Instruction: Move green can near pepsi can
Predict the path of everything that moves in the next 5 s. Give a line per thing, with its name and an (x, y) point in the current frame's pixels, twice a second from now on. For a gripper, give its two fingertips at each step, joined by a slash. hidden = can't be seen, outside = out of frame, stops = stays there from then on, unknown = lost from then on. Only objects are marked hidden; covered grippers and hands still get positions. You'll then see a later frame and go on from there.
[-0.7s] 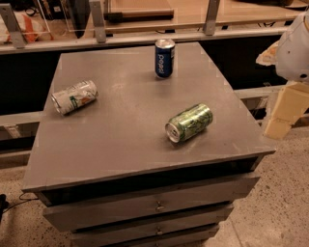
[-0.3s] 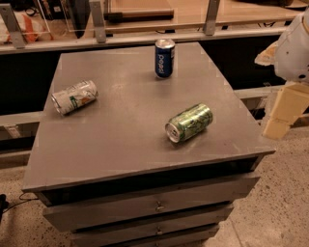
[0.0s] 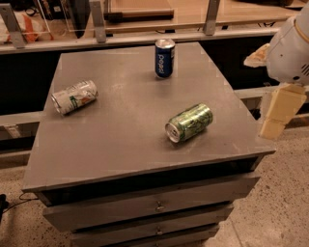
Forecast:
green can: (189, 123) (189, 123) (189, 123) (189, 123) (189, 123) (187, 122) (182, 118) (189, 99) (196, 81) (192, 66) (187, 67)
robot gripper: (244, 63)/(259, 140) (217, 62)/(247, 132) (200, 69)/(235, 132) (186, 80)/(224, 137) (180, 92)/(215, 141) (177, 101)/(206, 139) (177, 103)/(194, 127) (185, 88)/(196, 111) (194, 72)/(198, 96) (189, 62)/(191, 81) (186, 62)/(186, 80)

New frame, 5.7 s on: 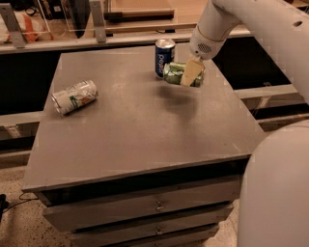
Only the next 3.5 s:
green can: (183, 75) (183, 78) (184, 80) stops
robot gripper: (185, 67)/(184, 86) (185, 71)/(184, 89) (185, 73)/(184, 92) (185, 71)/(184, 94) (184, 65)/(182, 97) (189, 65)/(185, 99) (197, 65)/(195, 100) (204, 66)/(203, 100)

